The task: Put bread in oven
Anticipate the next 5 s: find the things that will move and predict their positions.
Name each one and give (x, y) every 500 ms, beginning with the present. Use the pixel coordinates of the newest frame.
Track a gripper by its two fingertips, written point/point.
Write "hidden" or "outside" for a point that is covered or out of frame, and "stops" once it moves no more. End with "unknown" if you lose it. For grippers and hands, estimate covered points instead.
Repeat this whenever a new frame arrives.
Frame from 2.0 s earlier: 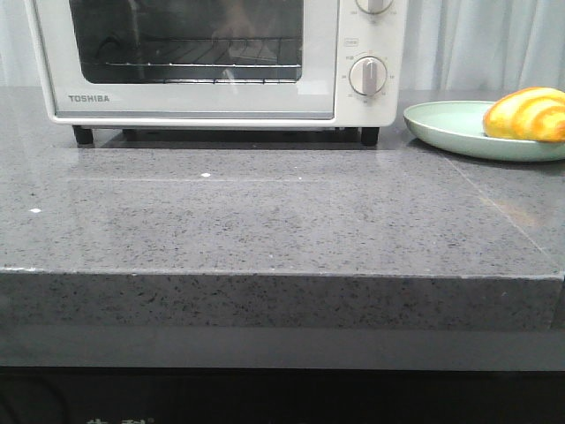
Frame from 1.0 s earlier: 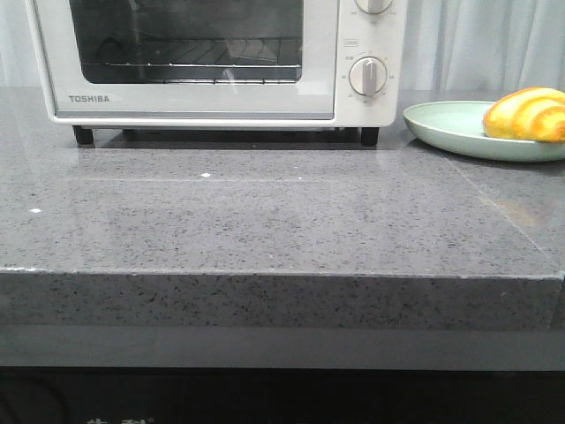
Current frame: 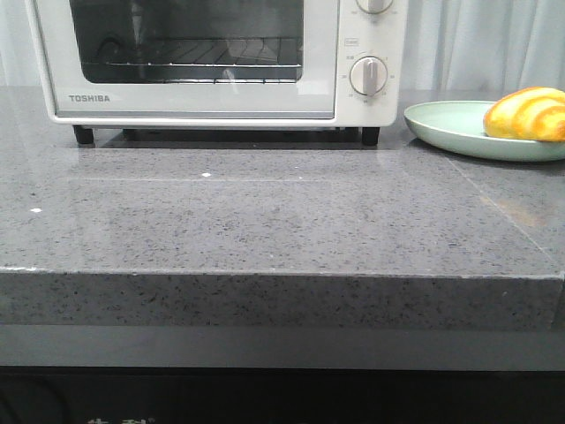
oven door with glass window: (187, 49) (187, 49) (186, 49) (183, 52) (179, 91) (177, 148) stops
robot's right gripper: outside outside outside outside outside outside outside outside outside (545, 82)/outside (540, 87)/(560, 98)

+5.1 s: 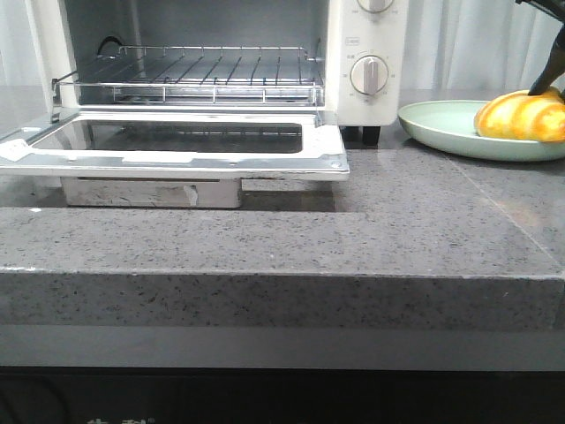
yellow croissant bread: (525, 116) (539, 46) (386, 44) (234, 42) (226, 46) (219, 51) (215, 54) stops
robot's right gripper: (540, 87)/(560, 98) outside (550, 9)/outside (270, 3)/(290, 25) (224, 5)/(239, 24) outside/(254, 32) outside outside outside outside outside

